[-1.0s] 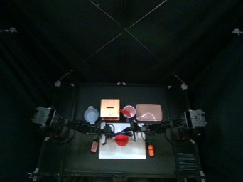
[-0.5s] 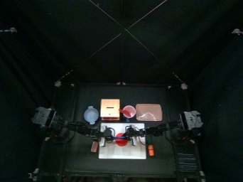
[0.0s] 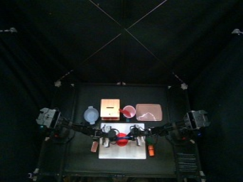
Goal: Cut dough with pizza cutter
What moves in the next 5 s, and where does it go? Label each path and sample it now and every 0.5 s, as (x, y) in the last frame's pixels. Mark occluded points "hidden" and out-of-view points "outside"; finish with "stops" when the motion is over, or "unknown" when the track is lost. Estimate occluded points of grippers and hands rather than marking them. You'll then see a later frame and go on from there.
blue pizza cutter: (123, 138) (123, 138) (123, 137) (123, 137) (125, 138) (128, 138) (131, 138) (135, 138) (139, 138) (140, 137) (142, 137)
robot's left gripper: (117, 139) (117, 139) (117, 138) (117, 138) (120, 138) (123, 139) (127, 138) (130, 139) (133, 139) (133, 139) (136, 139)
robot's right gripper: (128, 137) (128, 137) (128, 137) (129, 138) (131, 138) (134, 138) (137, 137) (140, 137) (144, 137) (145, 136) (147, 136)

